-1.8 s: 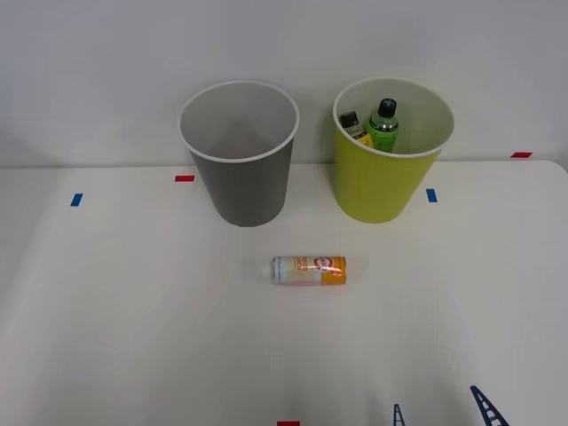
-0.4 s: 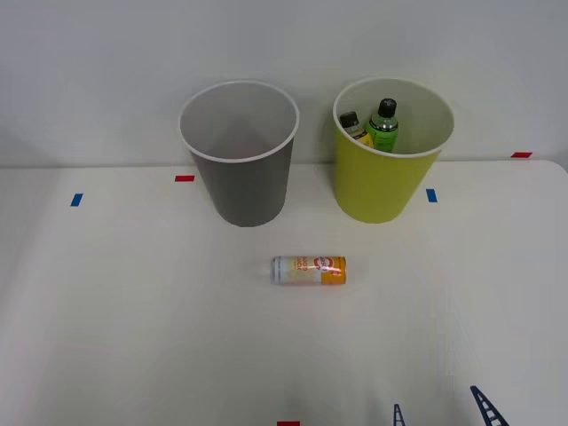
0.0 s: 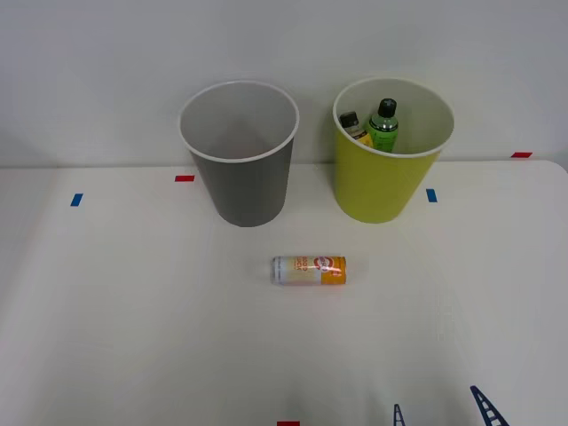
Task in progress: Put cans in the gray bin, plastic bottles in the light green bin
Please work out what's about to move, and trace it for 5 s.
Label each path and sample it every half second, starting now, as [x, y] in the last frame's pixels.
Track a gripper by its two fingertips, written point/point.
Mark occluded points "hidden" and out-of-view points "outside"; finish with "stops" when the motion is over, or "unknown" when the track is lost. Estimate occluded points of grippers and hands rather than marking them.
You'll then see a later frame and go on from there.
robot's right gripper: [401, 409]/[471, 392] [401, 409]/[471, 392] [401, 409]/[471, 392] [400, 403]/[469, 390] [406, 359]/[477, 347] [405, 315]/[472, 307] [400, 288]/[464, 282] [400, 278]/[460, 280] [401, 272]/[454, 301] [368, 255]/[398, 304] [332, 245]/[334, 302]

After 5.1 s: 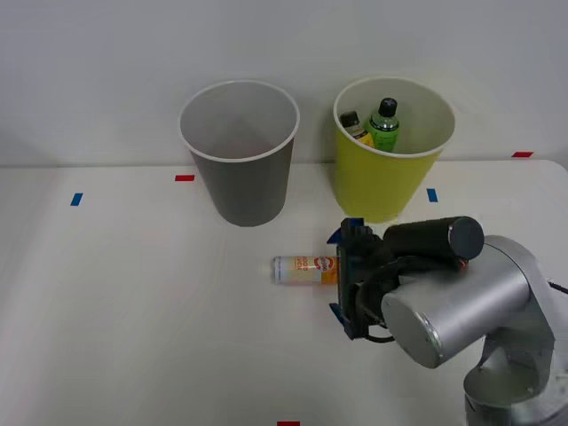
orange and white drink can: [309, 270] [309, 270] [309, 270] [309, 270] [309, 270] [309, 270] [309, 270] [309, 270] [309, 270] [313, 268] [326, 262]
robot's right gripper: [329, 244]/[331, 301] [319, 238]/[322, 292] [316, 239]/[316, 290] [325, 251]/[323, 301] [310, 247]/[306, 295] [310, 246]/[306, 294] [308, 248]/[304, 296] [313, 249]/[310, 297] [319, 248]/[316, 295] [317, 250]/[315, 296] [321, 265]/[321, 273]

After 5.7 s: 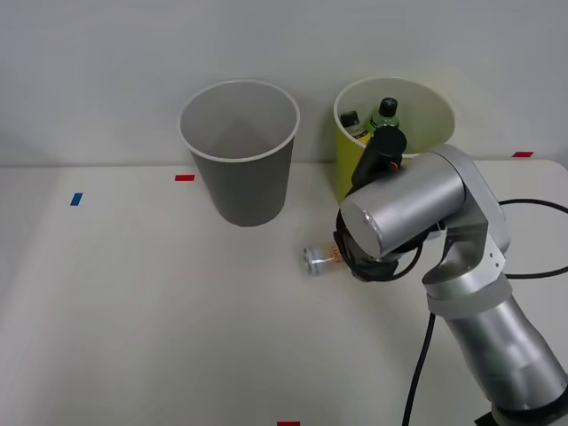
orange and white drink can: [343, 255] [391, 255] [439, 255] [473, 250] [474, 239] [464, 231] [459, 217] [436, 195] [378, 157] [312, 109] [257, 84]
robot's right gripper: [358, 251]/[358, 252] [431, 239]/[431, 240] [473, 247]/[474, 247] [485, 245]/[486, 245] [487, 221]/[488, 221] [477, 217]/[478, 218] [464, 198]/[465, 199] [433, 174]/[434, 174] [356, 136]/[357, 136] [305, 81]/[306, 81] [246, 63]/[247, 63]

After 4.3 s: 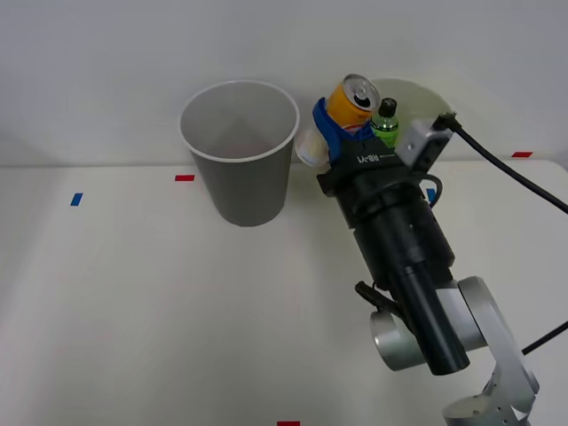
orange and white drink can: [337, 121] [283, 96] [247, 77] [236, 69] hidden hidden hidden hidden hidden hidden hidden
robot's right gripper: [326, 92]/[328, 92] [273, 68]/[274, 68] [233, 58]/[234, 58] [228, 49]/[231, 49] [196, 45]/[250, 41] [191, 43]/[255, 38] [261, 39]/[323, 45] [353, 73]/[405, 88] [402, 103]/[450, 120] [422, 164]/[469, 171] [425, 242]/[468, 244]

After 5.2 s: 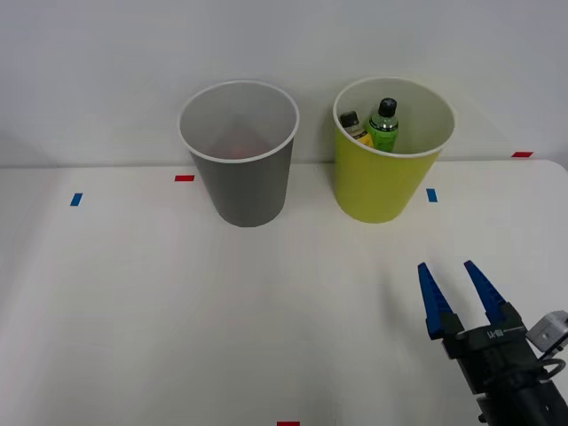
robot's right gripper: [425, 268]/[466, 266] [421, 305]/[474, 301] [415, 328]/[467, 322] [403, 333]/[462, 331] [372, 342]/[431, 330] [376, 351]/[437, 342] [383, 354]/[445, 347] stops

